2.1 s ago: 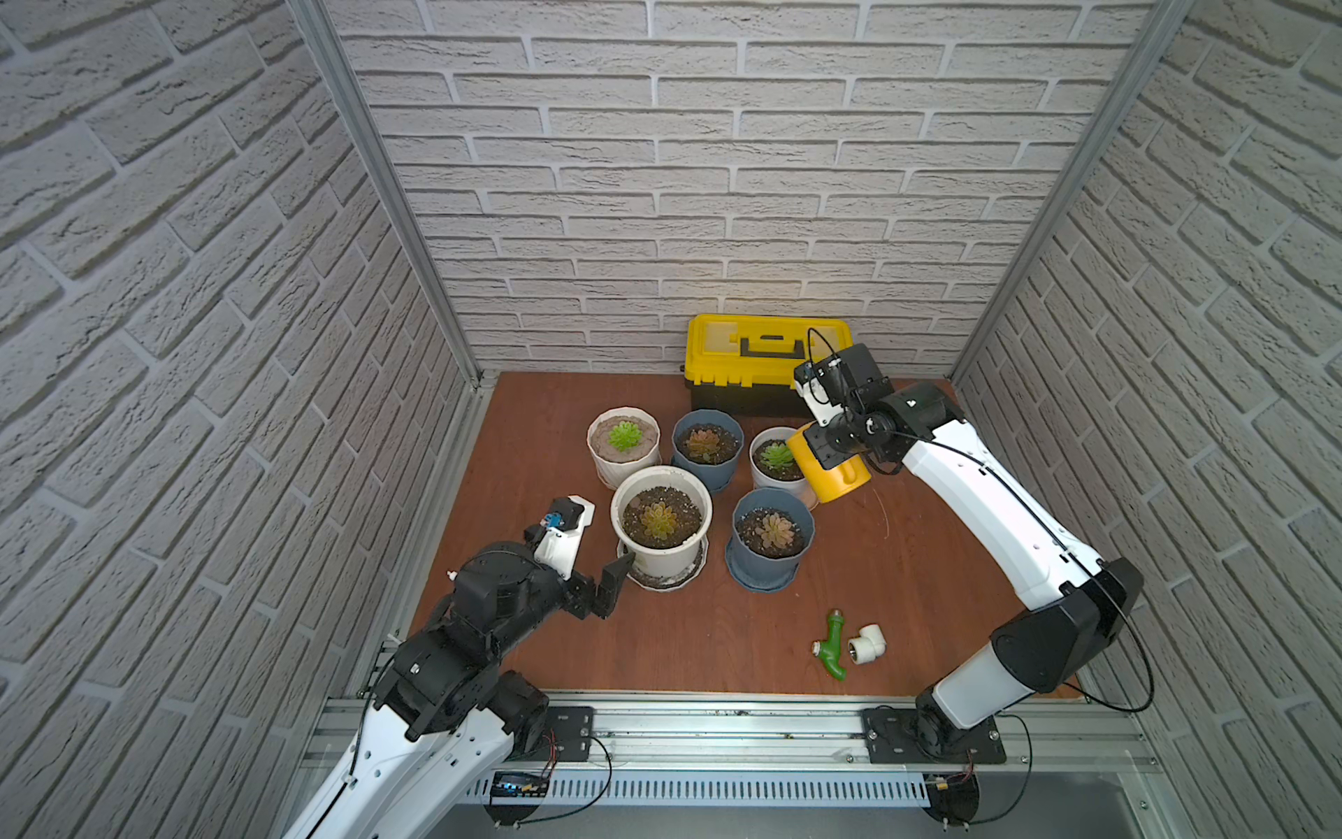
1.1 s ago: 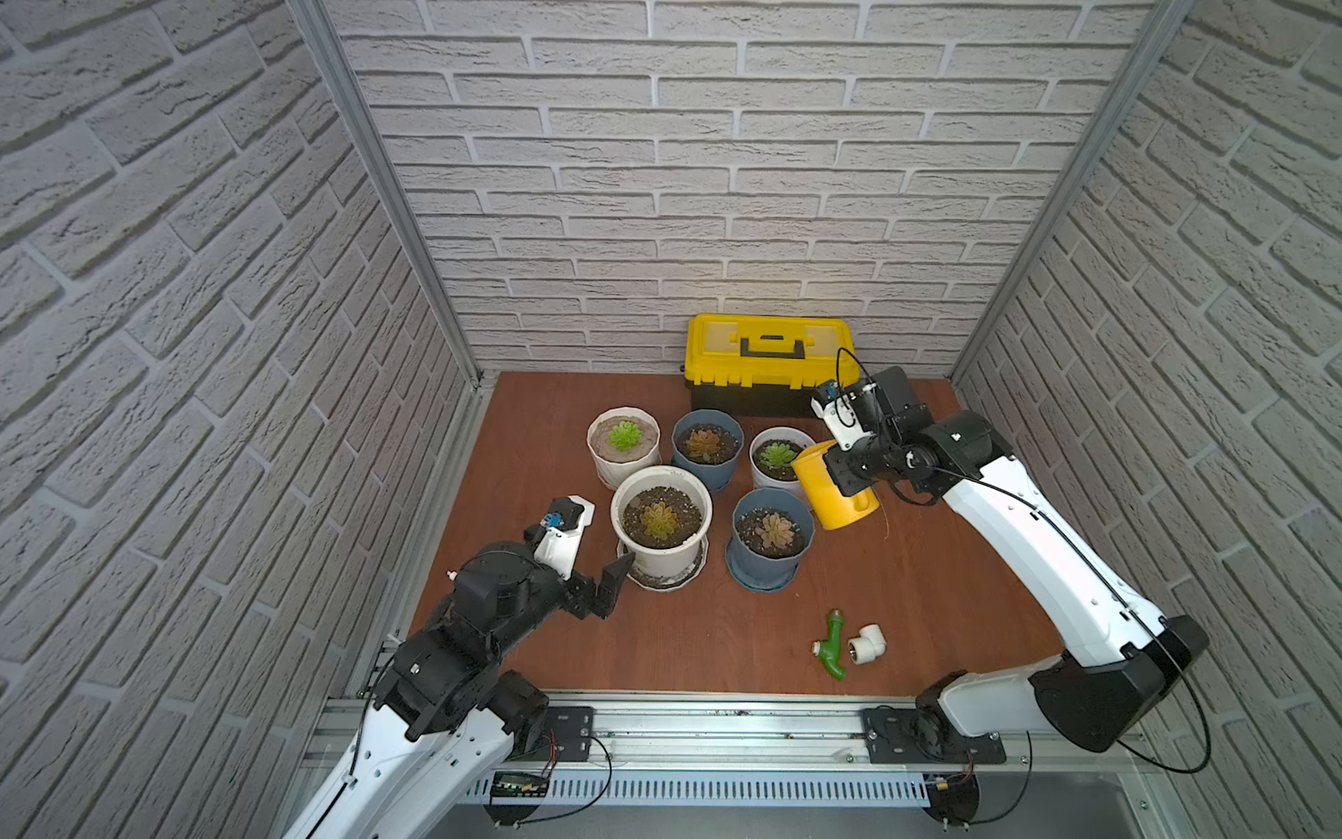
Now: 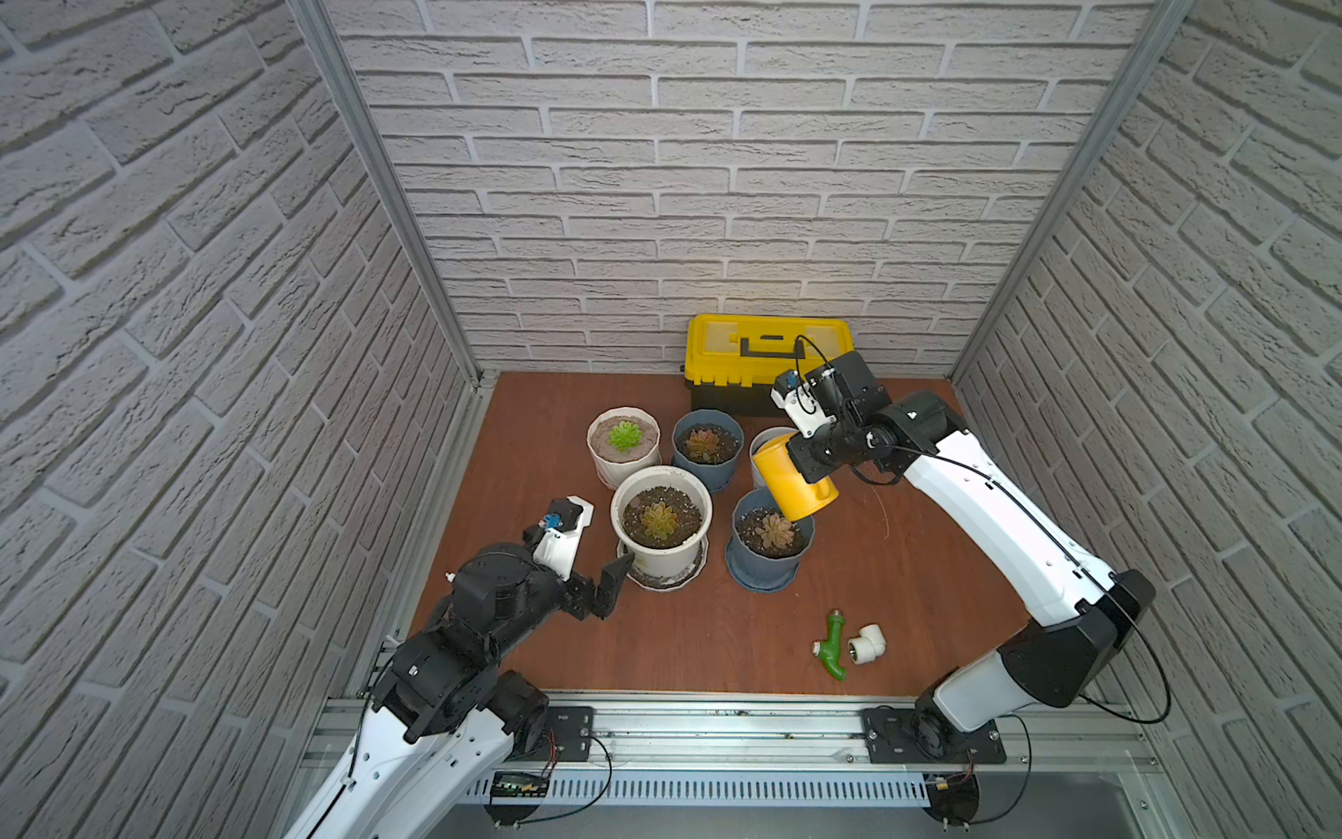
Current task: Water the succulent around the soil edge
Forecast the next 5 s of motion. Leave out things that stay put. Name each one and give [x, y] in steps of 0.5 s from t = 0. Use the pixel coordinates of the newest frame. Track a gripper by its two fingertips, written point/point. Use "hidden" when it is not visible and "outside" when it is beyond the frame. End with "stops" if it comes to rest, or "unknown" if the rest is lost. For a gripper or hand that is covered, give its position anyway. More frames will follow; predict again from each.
yellow watering can: [795, 478] [795, 471] [796, 463] [801, 464] [820, 500] [839, 536] [823, 549] [806, 536] [809, 524] [821, 517] [835, 521]
robot's left gripper: [581, 526]/[633, 557] [581, 526]/[633, 557] [581, 526]/[633, 557] [581, 526]/[633, 557] [593, 528]/[642, 562] [623, 555]/[665, 590] [605, 561]/[652, 596] stops
robot's right gripper: [794, 453]/[803, 448] [787, 438]/[795, 434] [789, 427]/[797, 423] [814, 443]/[823, 439] [910, 481]/[921, 477] [870, 530]/[878, 522] [825, 543]/[832, 535] [806, 512]/[813, 505] [798, 499]/[806, 492] [813, 491]/[821, 484] [828, 498]/[837, 491]

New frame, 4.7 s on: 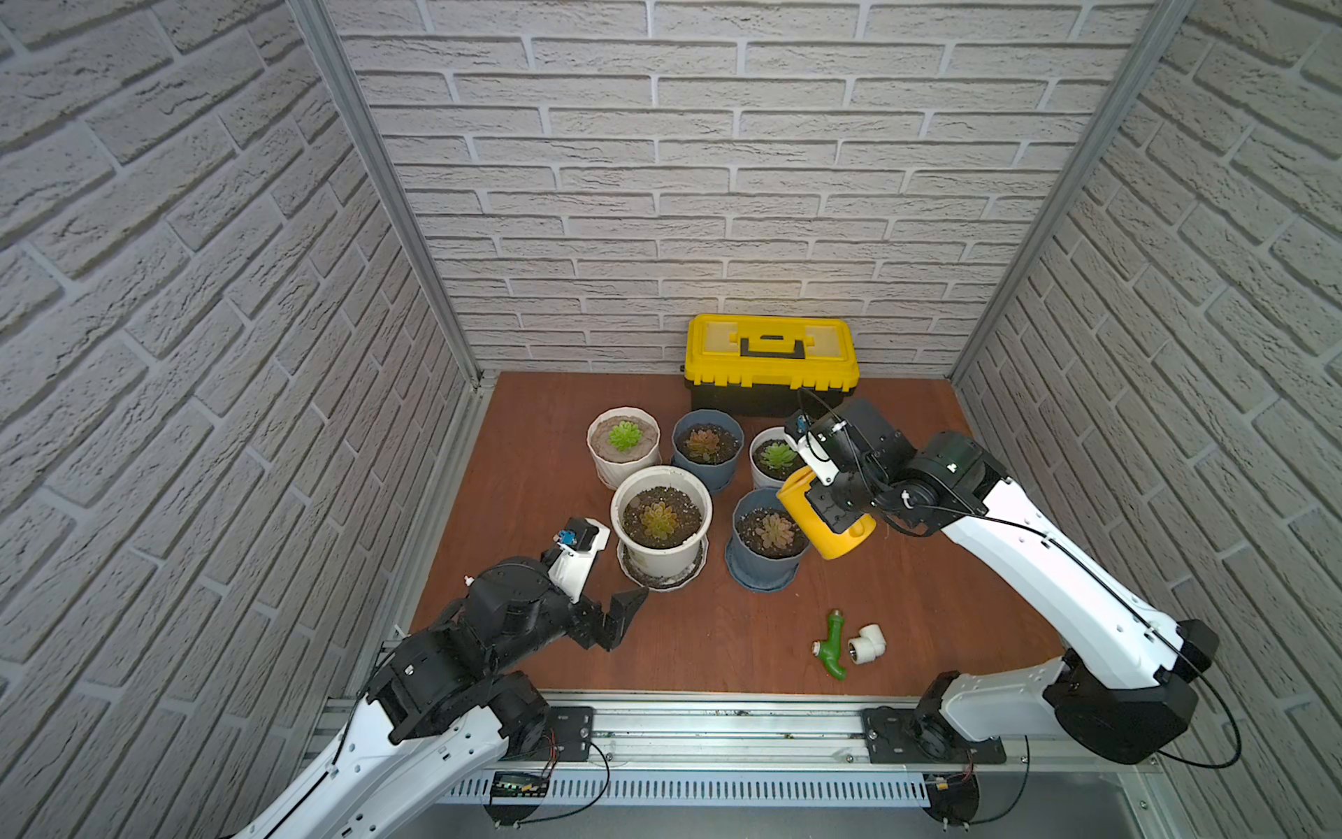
yellow watering can: [826, 514] [842, 526] [851, 544] [845, 560] [827, 563] [803, 551] [791, 528] [795, 512] [812, 509] [850, 500] [869, 505]
robot's right gripper: [820, 490]/[828, 484] [833, 502]/[842, 495] [844, 521]/[853, 514] [845, 538]/[853, 531] [824, 542]/[832, 535] [798, 527]/[805, 520] [784, 502]/[792, 495] [786, 484]/[794, 478] [798, 487]/[806, 480] [824, 505]/[833, 499] [883, 506]/[893, 507]

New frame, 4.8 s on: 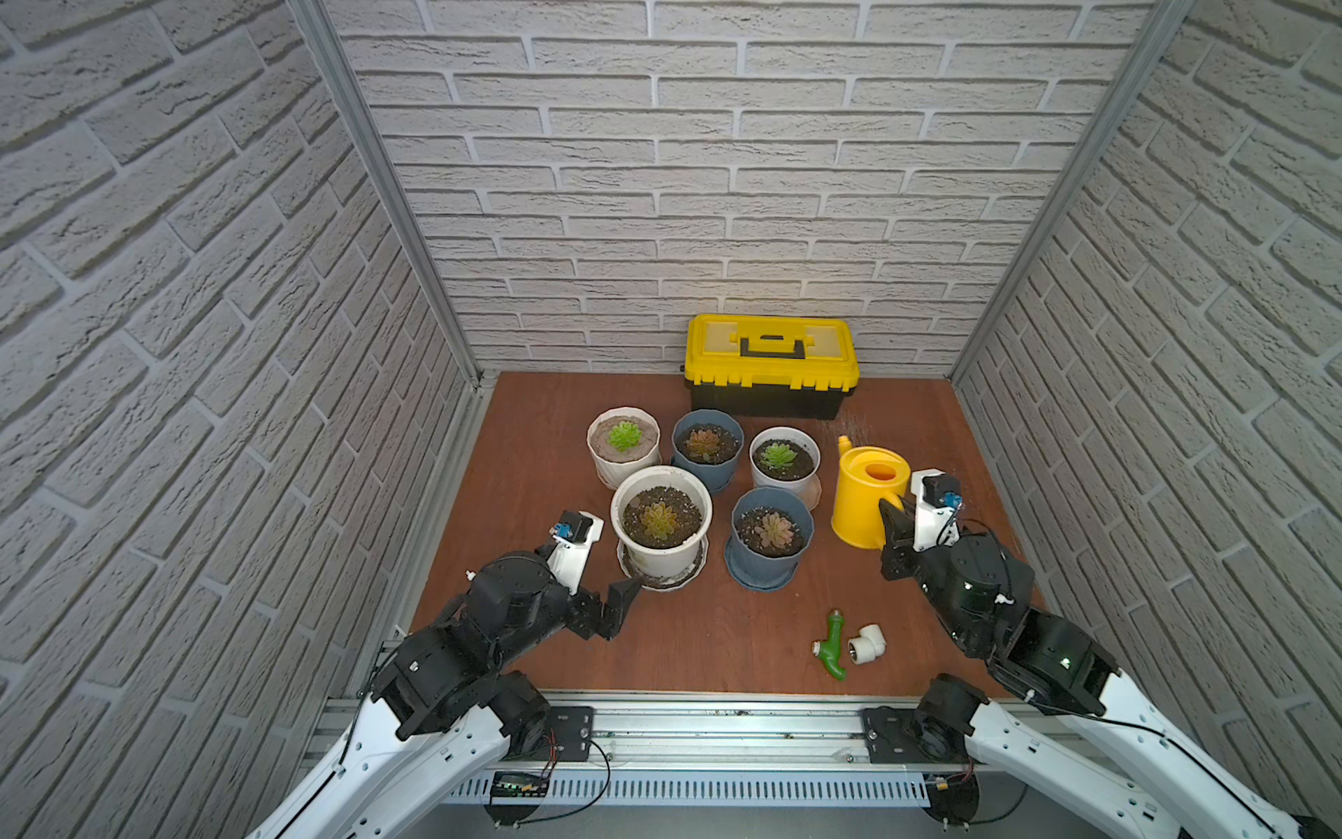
yellow watering can: [870, 495] [865, 515] [856, 529] [847, 535] [846, 534] [851, 530] [851, 529] [851, 529] [864, 532] [874, 534] [822, 534]
robot's left gripper: [591, 552]/[641, 580] [594, 538]/[646, 556] [607, 510]/[662, 527] [648, 503]/[702, 524] [749, 494]/[803, 531] [825, 528]/[870, 568] [832, 538]/[875, 573] [826, 548]/[859, 573] [846, 554]/[854, 560] [854, 562]/[863, 572] [787, 557]/[795, 568]
robot's right gripper: [882, 502]/[893, 501] [872, 518]/[881, 521] [863, 532]/[878, 535] [830, 562]/[849, 561] [894, 520]/[925, 524] [950, 532]/[976, 545] [931, 526]/[985, 551] [928, 526]/[981, 550] [924, 527]/[977, 550] [982, 511]/[1033, 528] [845, 485]/[906, 475]

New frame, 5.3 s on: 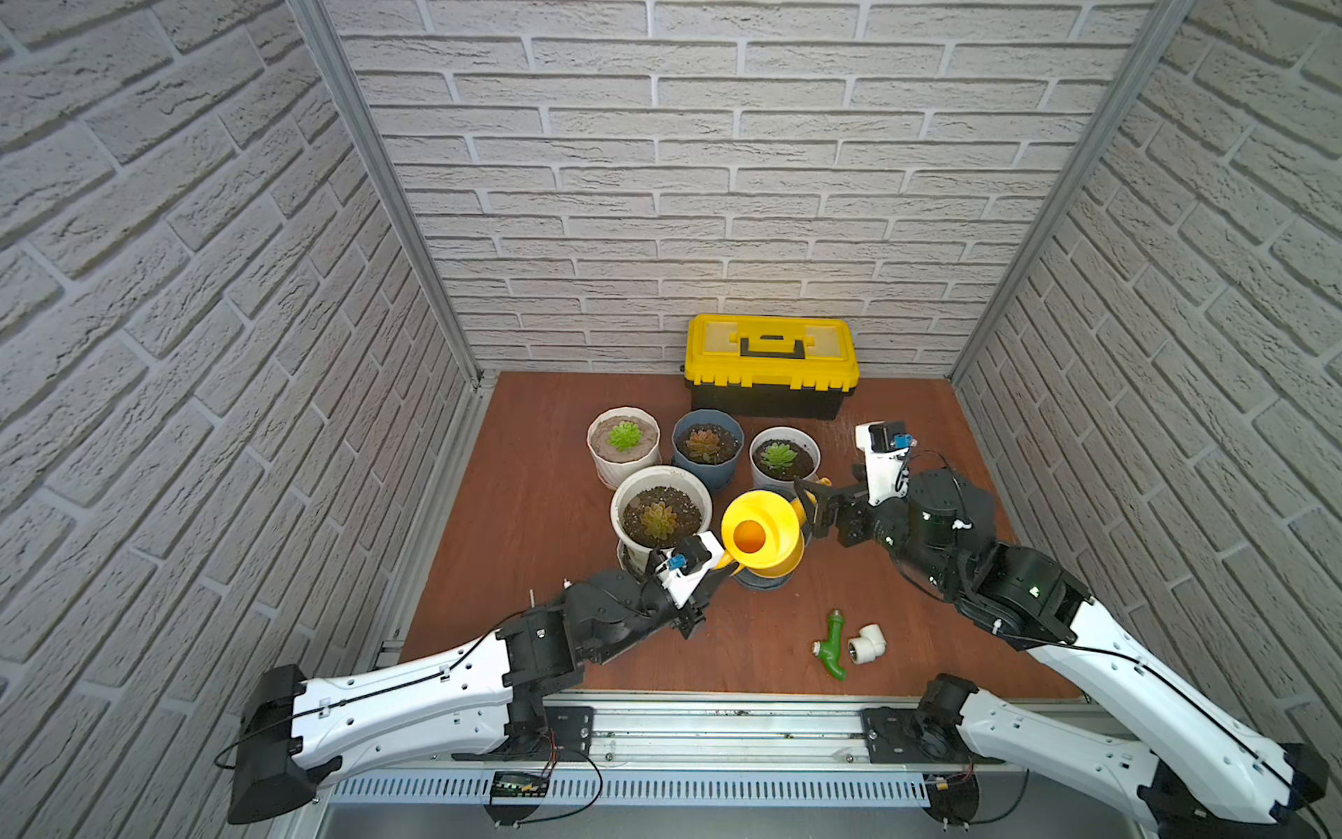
yellow watering can: [763, 535] [736, 537] [717, 543] [673, 545] [621, 547] [644, 537] [667, 539] [669, 522] [663, 508] [652, 500] [635, 502]
robot's left gripper: [728, 552]/[736, 564] [700, 549]/[709, 561] [686, 544]/[696, 556] [650, 540]/[661, 551] [596, 538]/[607, 546] [626, 520]/[638, 528] [651, 512]/[662, 519] [655, 492]/[666, 498] [650, 475]/[661, 480] [636, 468]/[647, 472] [624, 472]/[635, 476]
robot's right gripper: [797, 481]/[852, 468] [761, 491]/[807, 479] [745, 491]/[790, 478] [745, 504]/[784, 481] [780, 545]/[817, 508] stops

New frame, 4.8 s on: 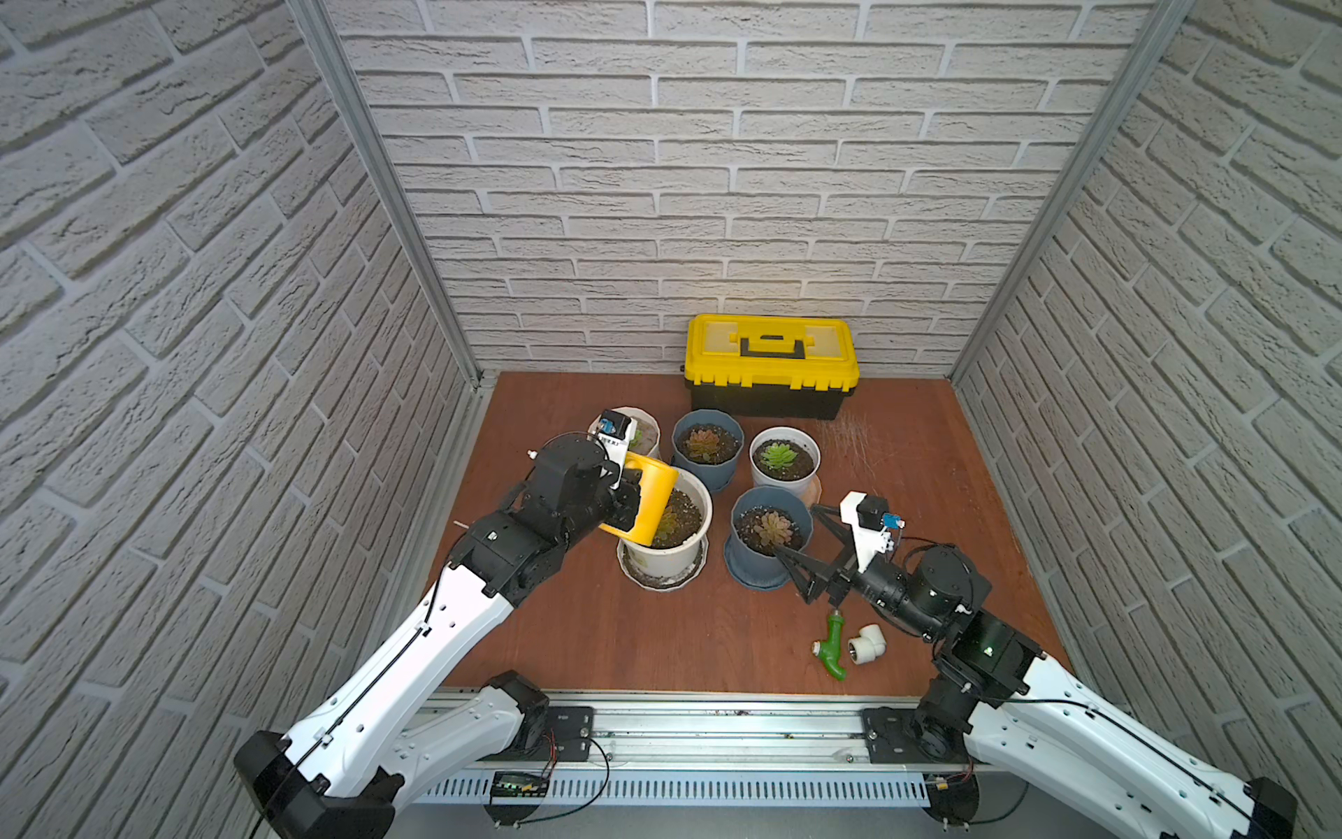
yellow watering can: [642, 499] [626, 507] [613, 517] [606, 528] [614, 534] [623, 541] [642, 533] [658, 511] [651, 495] [630, 497] [615, 512]
robot's left gripper: [628, 470]/[639, 474] [612, 478]/[624, 482] [600, 488]/[612, 492] [592, 499]/[604, 503] [594, 509]/[606, 514] [606, 516]/[617, 521] [629, 503]/[639, 509] [646, 482]/[657, 488] [640, 466]/[651, 471] [615, 469]/[627, 473] [599, 483]/[611, 487]

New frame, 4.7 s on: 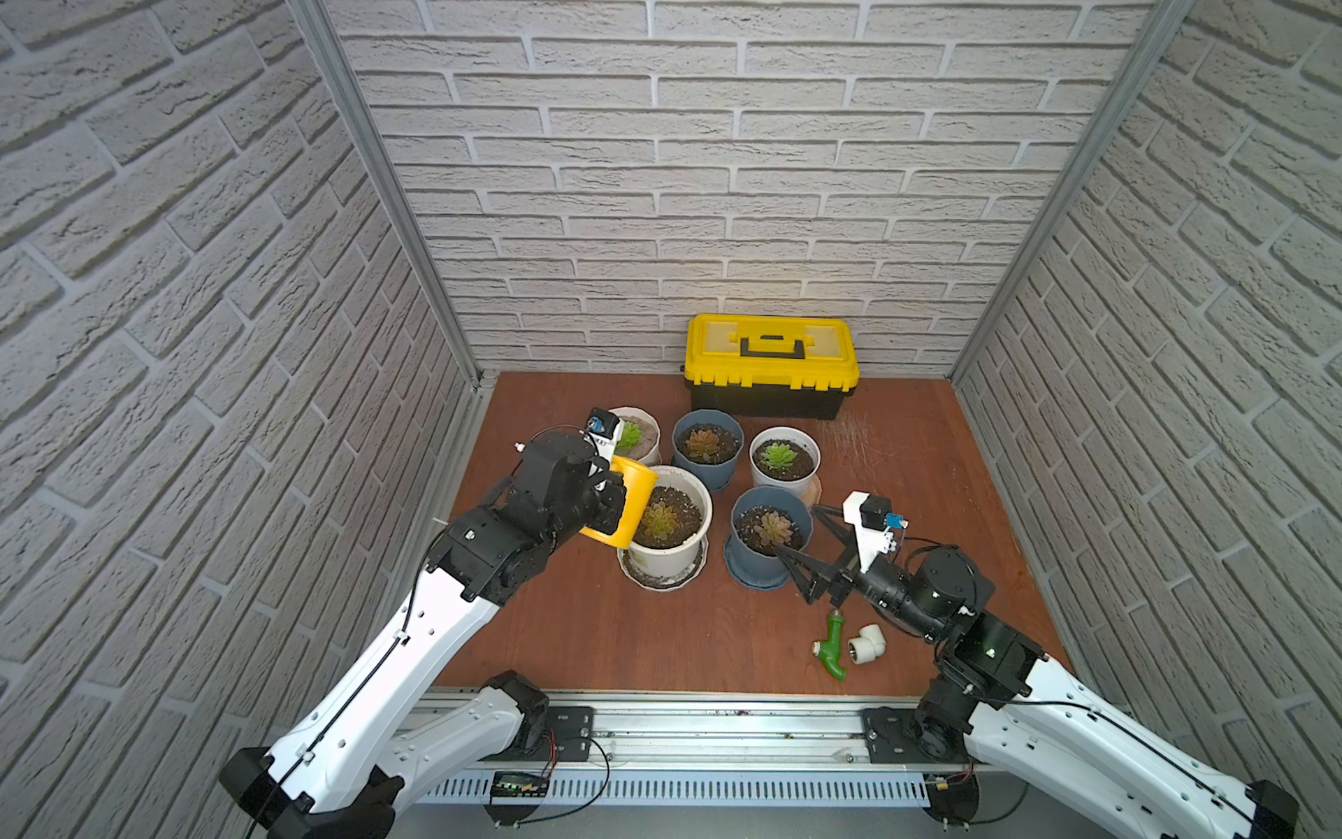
yellow watering can: [621, 501] [612, 519] [604, 535] [591, 526] [604, 459] [581, 422] [604, 440] [611, 439] [617, 435] [618, 424] [615, 420]
robot's left gripper: [608, 473]/[619, 477] [596, 490]/[607, 494] [589, 515]/[601, 520] [572, 509]/[584, 513] [581, 459]/[594, 463] [560, 408]/[572, 411] [589, 417]/[599, 420] [604, 416]/[613, 420] [609, 410]/[618, 414] [610, 400]/[619, 403] [606, 393]/[616, 396]

